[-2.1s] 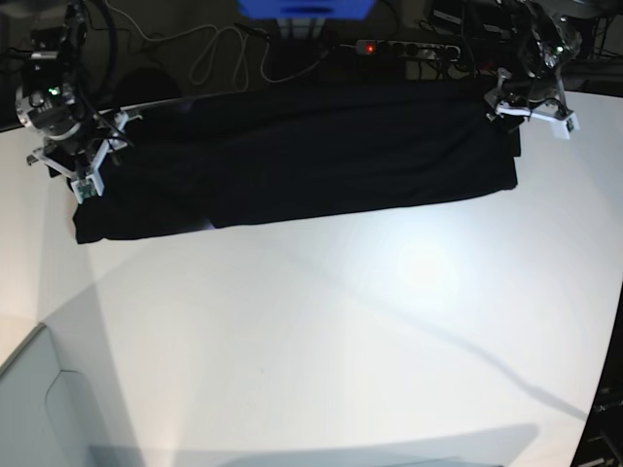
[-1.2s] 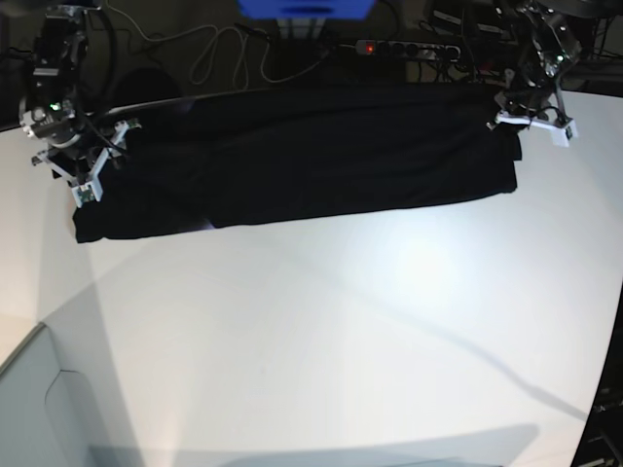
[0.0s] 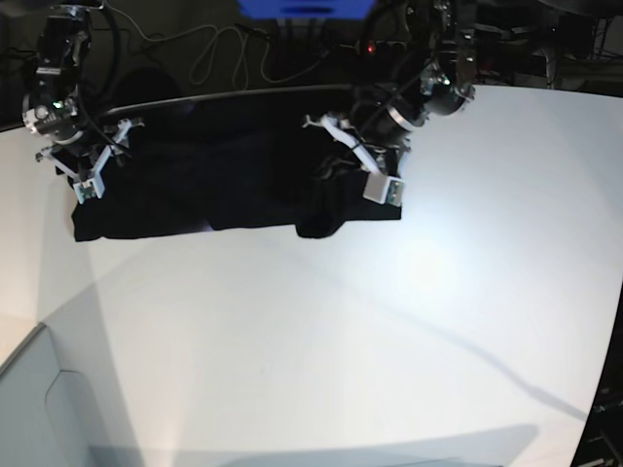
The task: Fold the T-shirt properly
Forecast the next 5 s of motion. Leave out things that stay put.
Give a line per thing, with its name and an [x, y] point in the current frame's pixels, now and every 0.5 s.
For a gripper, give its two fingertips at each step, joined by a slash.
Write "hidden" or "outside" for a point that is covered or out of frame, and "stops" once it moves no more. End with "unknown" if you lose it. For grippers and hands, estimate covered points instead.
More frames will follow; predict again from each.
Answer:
black T-shirt with sun print: [243, 162] [236, 163] [229, 163] [222, 163] [221, 163] [221, 163] [219, 164] [216, 165] [216, 165] [225, 165] [265, 165]
robot's left gripper: [327, 179]/[323, 179] [273, 180]/[270, 179] [250, 184]/[247, 183] [233, 178]/[230, 177] [240, 188]/[212, 175] [400, 226]/[369, 224] [452, 198]/[423, 202] [450, 192]/[421, 196] [449, 187]/[421, 191] [448, 185]/[420, 189] [436, 171]/[409, 176]
robot's right gripper: [115, 171]/[87, 176] [115, 171]/[87, 176] [115, 171]/[87, 176] [114, 174]/[87, 180] [114, 180]/[86, 186] [86, 198]/[45, 202] [91, 202]/[50, 200] [89, 202]/[57, 199] [75, 190]/[71, 191] [109, 216]/[105, 217] [235, 200]/[231, 203]

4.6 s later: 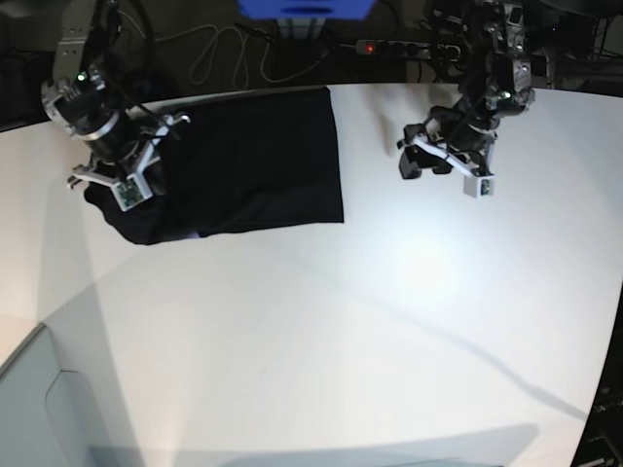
black T-shirt with sun print: [227, 165] [278, 165] [297, 163] [311, 161] [318, 160] stops
robot's left gripper: [447, 177]/[420, 181] [416, 169]/[389, 172] [408, 175]/[381, 178] [408, 174]/[382, 177] [413, 173]/[387, 176] [486, 179]/[459, 186] [570, 171]/[549, 187] [569, 162]/[547, 178] [567, 148]/[545, 163] [577, 137]/[556, 153] [578, 141]/[557, 157]
robot's right gripper: [148, 204]/[144, 205] [244, 198]/[240, 201] [318, 182]/[315, 185] [369, 185]/[367, 189] [378, 180]/[355, 217] [319, 203]/[286, 236] [356, 126]/[334, 161] [365, 141]/[342, 182] [375, 181]/[351, 214] [435, 177]/[415, 213] [367, 156]/[343, 191]

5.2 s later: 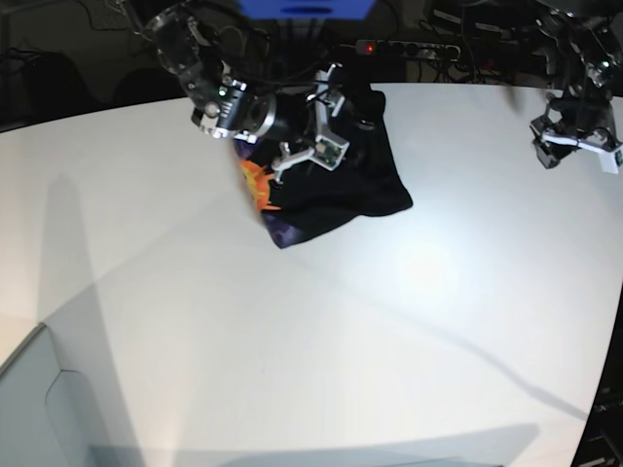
black T-shirt with sun print: [320, 160] [331, 149] [333, 147] [333, 147] [333, 147] [319, 152] [260, 175] [232, 179] [215, 172] [219, 177] [218, 190]
robot's left gripper: [580, 147]/[559, 163] [579, 144]/[558, 159] [566, 135]/[545, 151] [444, 127]/[423, 146] [399, 137]/[384, 148] [388, 159]/[383, 161] [313, 217]/[308, 215] [256, 236]/[253, 231] [207, 240]/[207, 234] [217, 270]/[217, 247] [241, 337]/[221, 288]
robot's right gripper: [366, 143]/[349, 168] [404, 94]/[394, 122] [384, 153]/[366, 184] [302, 198]/[268, 231] [274, 210]/[238, 240] [219, 221]/[180, 243] [118, 221]/[76, 231] [79, 194]/[37, 195] [74, 172]/[34, 172] stops

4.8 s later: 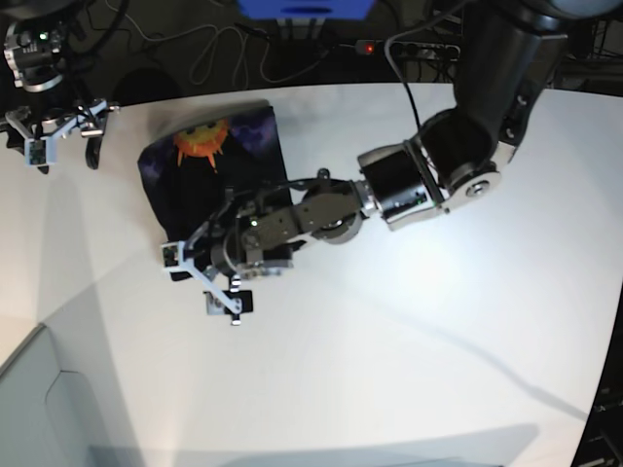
black T-shirt with sun print: [218, 190] [218, 190] [221, 191] [227, 191] [232, 192] [234, 191] [232, 189] stops
robot's left gripper: [218, 302]/[212, 254] [383, 371]/[336, 338] [554, 252]/[510, 251] [560, 219]/[516, 219] [555, 209]/[512, 208] [554, 204]/[511, 202] [554, 188]/[512, 186] [566, 182]/[524, 182] [564, 173]/[522, 173] [557, 166]/[529, 166] [559, 121]/[547, 123]
robot's right gripper: [78, 174]/[37, 174] [89, 179]/[60, 179] [124, 181]/[123, 181] [125, 173]/[124, 173] [168, 167]/[166, 167] [169, 166]/[168, 167] [252, 161]/[251, 162] [241, 153]/[240, 153] [282, 161]/[281, 162] [278, 164]/[276, 165] [184, 126]/[182, 126]

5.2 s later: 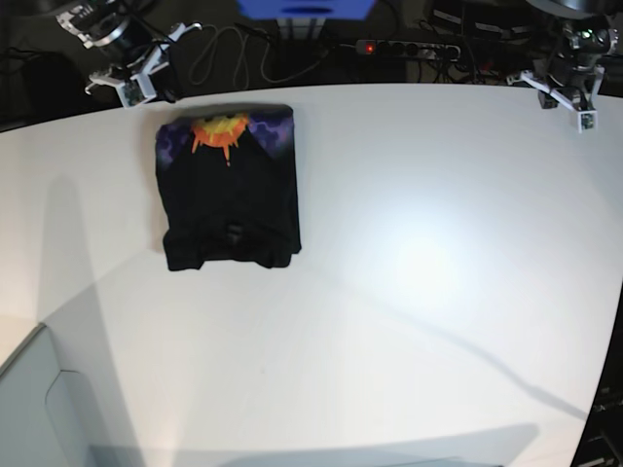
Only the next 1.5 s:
robot's left gripper: [556, 107]/[556, 107] [515, 15]/[515, 15] outside [392, 5]/[392, 5]
robot's right gripper: [165, 108]/[164, 109] [169, 25]/[167, 26] [201, 23]/[200, 23] [193, 16]/[192, 16]

